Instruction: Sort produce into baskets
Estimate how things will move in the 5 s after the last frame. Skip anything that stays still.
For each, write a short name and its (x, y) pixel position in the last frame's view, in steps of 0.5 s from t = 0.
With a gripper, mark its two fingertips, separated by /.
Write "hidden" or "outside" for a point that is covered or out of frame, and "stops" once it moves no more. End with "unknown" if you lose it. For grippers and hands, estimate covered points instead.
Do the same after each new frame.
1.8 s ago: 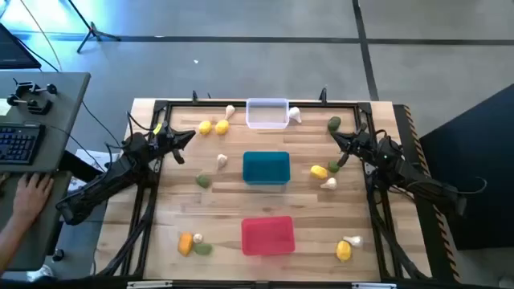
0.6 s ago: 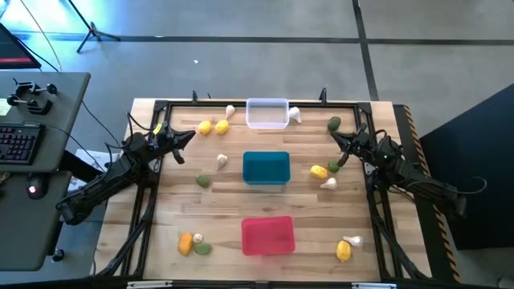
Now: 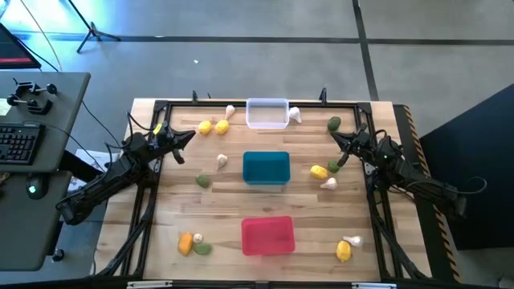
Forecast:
white garlic bulb: (329, 184) (329, 184) (329, 184) (329, 184) (329, 184) (329, 184) (329, 184) hidden hidden (299, 198) hidden
robot's right gripper: (331, 133)/(331, 133) (331, 133)/(331, 133) (331, 133)/(331, 133) (335, 129)/(335, 129) (331, 144)/(332, 143) (333, 169)/(336, 158) (331, 188)/(331, 175) (331, 189)/(329, 176) (331, 190)/(330, 180) (314, 195)/(315, 189) (280, 219)/(285, 216)

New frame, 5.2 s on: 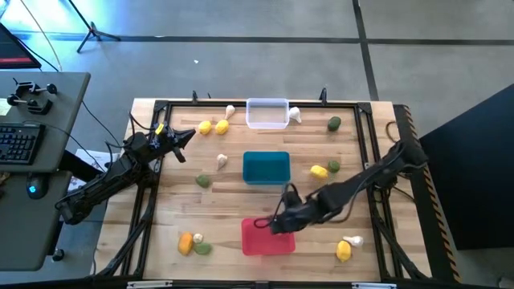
robot's right gripper: (276, 228)/(282, 227) (280, 226)/(287, 226) (282, 232)/(289, 233) (281, 231)/(291, 231) (275, 232)/(284, 231) (318, 240)/(318, 239) (342, 240)/(342, 240) (370, 241)/(370, 235) (361, 251)/(359, 236) (358, 251)/(357, 236) (357, 251)/(356, 243)

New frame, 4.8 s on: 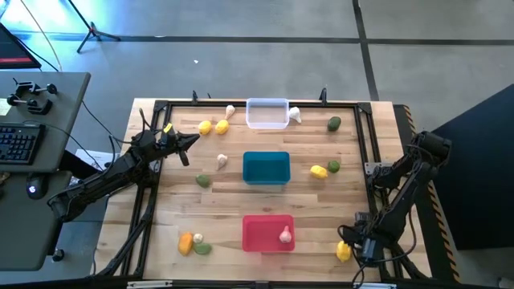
white garlic bulb: hidden hidden (324, 234) hidden hidden hidden (275, 230) stops
robot's left gripper: (200, 136)/(200, 136) (200, 136)/(200, 136) (200, 135)/(200, 135) (200, 136)/(200, 136) (200, 136)/(200, 136) (200, 136)/(200, 136) (201, 139)/(201, 139) (201, 141)/(201, 141) (204, 140)/(204, 140) (209, 145)/(209, 145) (212, 161)/(212, 161)
robot's right gripper: (358, 251)/(357, 239) (363, 246)/(364, 239) (321, 241)/(324, 235) (278, 250)/(285, 247) (273, 233)/(280, 230) (274, 233)/(283, 231) (270, 232)/(281, 228) (268, 194)/(268, 193) (244, 165)/(244, 165) (269, 134)/(269, 134) (283, 130)/(283, 130)

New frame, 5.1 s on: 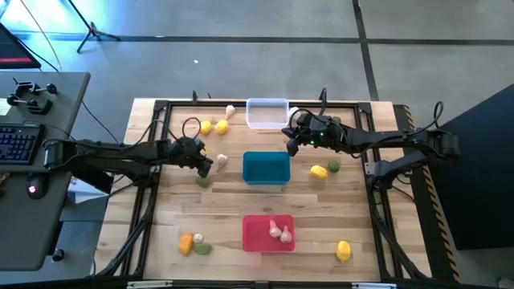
white garlic bulb: (222, 161) (221, 161) (221, 161) (221, 161) (234, 169) (255, 202) (272, 224) (277, 233) (275, 239) (271, 242) (269, 244)
robot's left gripper: (213, 162)/(213, 163) (216, 163)/(221, 168) (216, 162)/(221, 166) (220, 165)/(220, 165) (234, 172)/(234, 172) (247, 207)/(247, 207) (270, 225)/(270, 225) (271, 239)/(271, 239) (270, 241)/(270, 241) (270, 240)/(271, 247) (268, 225)/(268, 226)

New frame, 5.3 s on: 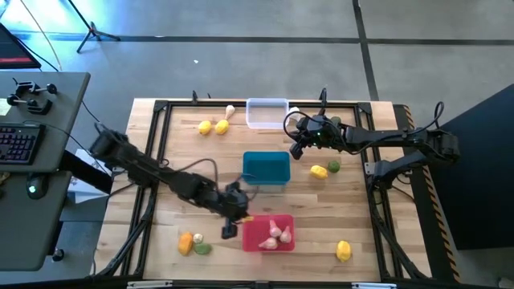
small white garlic bulb: (198, 238) (198, 238) hidden hidden hidden hidden (249, 218) hidden hidden hidden hidden
robot's left gripper: (248, 218)/(248, 218) (203, 226)/(203, 226) (198, 235)/(196, 243) (198, 236)/(197, 242) (196, 238)/(196, 238) (204, 230)/(204, 230) (240, 219)/(240, 219) (272, 209)/(272, 209) (264, 221)/(264, 221) (259, 222)/(259, 222) (263, 218)/(263, 218)
robot's right gripper: (288, 134)/(288, 134) (287, 138)/(287, 138) (287, 139)/(287, 139) (287, 139)/(287, 139) (288, 139)/(288, 139) (288, 138)/(288, 138) (291, 141)/(291, 141) (301, 141)/(301, 141) stops

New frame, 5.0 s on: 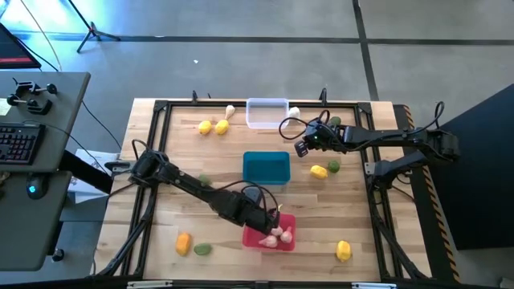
robot's left gripper: (263, 218)/(263, 218) (265, 221)/(267, 221) (265, 203)/(265, 204) (261, 200)/(261, 201) (255, 212)/(255, 212) (255, 207)/(255, 207) (252, 223)/(252, 223) (248, 227)/(248, 227) (248, 224)/(248, 224) (247, 221)/(247, 221) (248, 192)/(248, 192)

